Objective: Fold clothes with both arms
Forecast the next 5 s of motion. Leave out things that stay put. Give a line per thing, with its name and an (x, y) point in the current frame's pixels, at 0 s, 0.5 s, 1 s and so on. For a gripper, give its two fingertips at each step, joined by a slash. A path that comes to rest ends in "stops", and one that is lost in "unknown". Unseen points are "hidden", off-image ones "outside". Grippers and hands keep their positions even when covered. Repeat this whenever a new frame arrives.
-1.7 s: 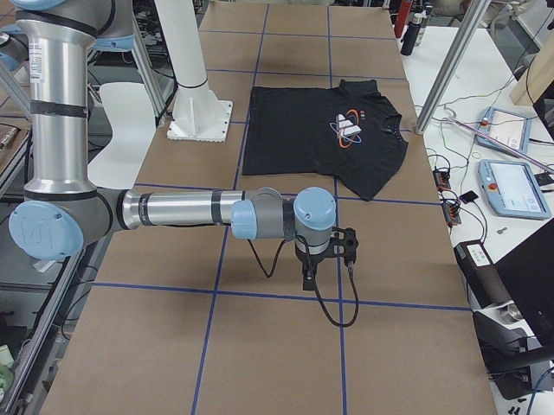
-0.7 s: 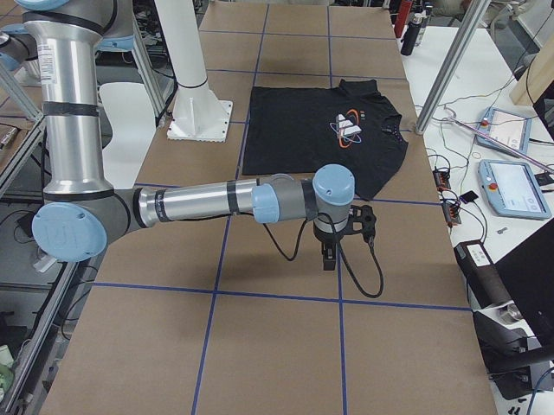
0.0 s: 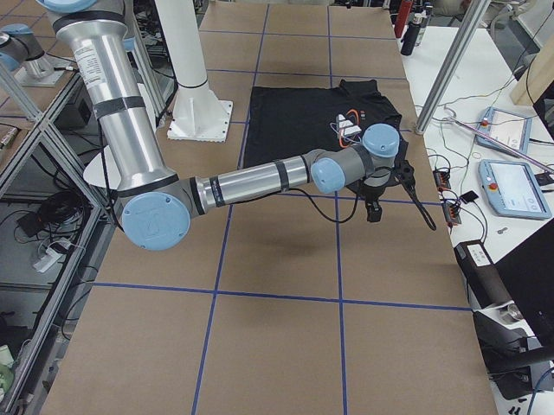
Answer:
robot's left gripper: outside/(348, 8) (358, 11)/(354, 18) (357, 27)/(355, 32) stops
robot's right gripper: (363, 194)/(369, 219) (372, 183)/(379, 206) (373, 178)/(382, 198) (367, 180)/(376, 198) (364, 185)/(372, 201) (364, 189)/(371, 204) (366, 191)/(371, 202) (367, 192)/(372, 201) (368, 194)/(371, 200) (369, 196)/(369, 196) (371, 186)/(371, 186)

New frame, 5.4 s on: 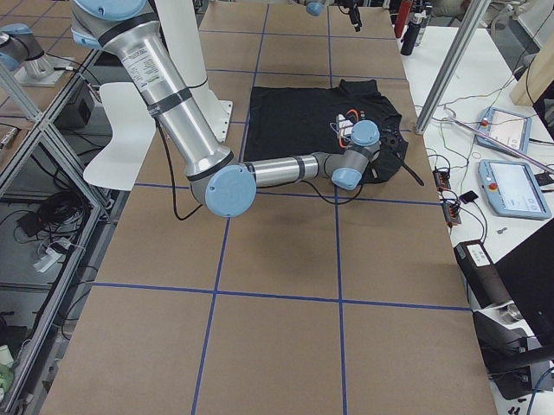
robot's left gripper: (359, 27)/(357, 32) (359, 27)/(357, 31) (359, 26)/(358, 31) (359, 26)/(358, 31) (362, 36)/(361, 41) (370, 51)/(370, 57) (371, 66)/(372, 73) (371, 74)/(371, 81) (371, 77)/(372, 83) stops
robot's right gripper: (370, 170)/(370, 171) (369, 141)/(369, 141) (365, 128)/(365, 128) (366, 131)/(367, 132) (364, 112)/(367, 127) (364, 101)/(365, 119) stops

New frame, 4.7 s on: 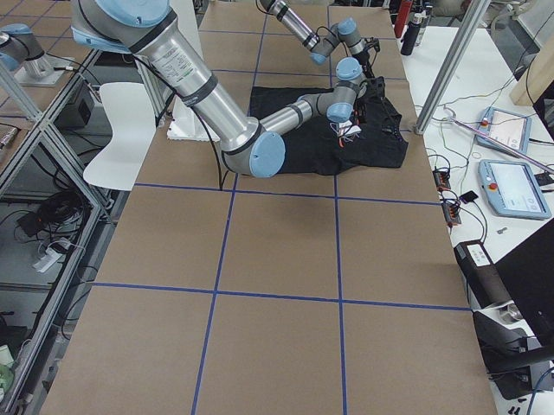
robot's left gripper: (372, 78)/(372, 83) (373, 79)/(373, 83) (373, 80)/(374, 83) (374, 81)/(374, 83) (375, 81)/(375, 81) (378, 81)/(378, 81) (365, 98)/(365, 98) (365, 111)/(365, 111) (369, 108)/(370, 108) (380, 89)/(386, 91) (387, 81)/(393, 85)
robot's right gripper: (363, 101)/(364, 120) (363, 103)/(364, 121) (364, 103)/(365, 122) (364, 104)/(365, 123) (364, 105)/(365, 124) (364, 107)/(365, 126) (364, 109)/(365, 128) (366, 113)/(367, 132) stops

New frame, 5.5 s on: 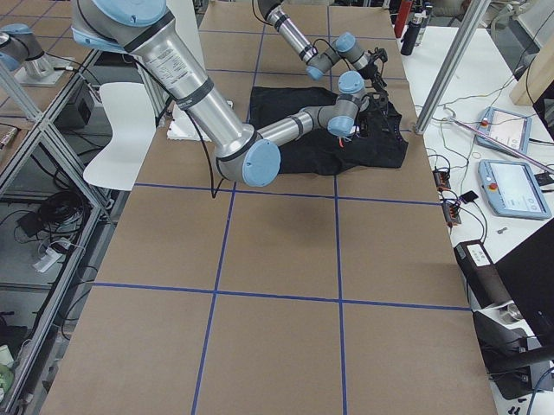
robot's left gripper: (385, 86)/(386, 95) (382, 91)/(382, 101) (381, 95)/(380, 103) (378, 100)/(377, 106) (378, 102)/(378, 103) (385, 91)/(385, 91) (385, 86)/(385, 86) (386, 79)/(387, 86) (385, 64)/(385, 70) (362, 52)/(363, 56) (329, 43)/(330, 45)
robot's right gripper: (366, 114)/(367, 134) (366, 117)/(366, 136) (366, 119)/(366, 139) (367, 119)/(367, 139) (367, 119)/(368, 138) (367, 119)/(368, 138) (367, 119)/(368, 138) (367, 118)/(368, 138) (368, 115)/(368, 135) (367, 118)/(365, 139) (344, 131)/(339, 152)

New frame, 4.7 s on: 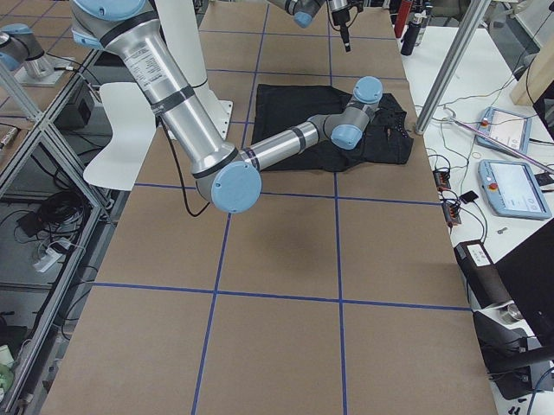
robot's left gripper: (349, 49)/(349, 52) (323, 44)/(324, 45) (302, 56)/(304, 58) (293, 62)/(294, 63) stops
robot's right gripper: (360, 122)/(357, 144) (331, 136)/(326, 157) (290, 141)/(284, 161) (267, 146)/(261, 165) (258, 150)/(252, 168) (254, 154)/(249, 171) (254, 157)/(249, 171) (253, 158)/(249, 170) (253, 159)/(249, 171) (253, 161)/(249, 171) (252, 164)/(250, 168)

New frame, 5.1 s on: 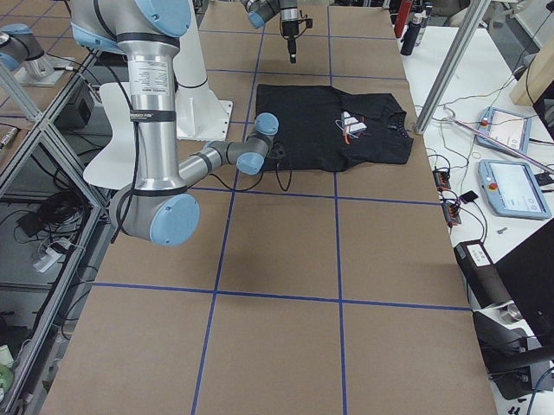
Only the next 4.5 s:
robot's left gripper: (292, 62)/(293, 64) (292, 62)/(293, 64) (292, 62)/(293, 64) (292, 62)/(293, 64) (292, 62)/(293, 63) (292, 62)/(293, 63) (292, 63)/(293, 64) (281, 72)/(282, 74) (269, 79)/(272, 83) (266, 81)/(268, 85)
robot's right gripper: (252, 163)/(250, 169) (252, 164)/(250, 171) (252, 165)/(250, 171) (252, 165)/(249, 172) (251, 166)/(249, 171) (250, 167)/(250, 167) (251, 161)/(251, 161) (252, 156)/(252, 156) stops

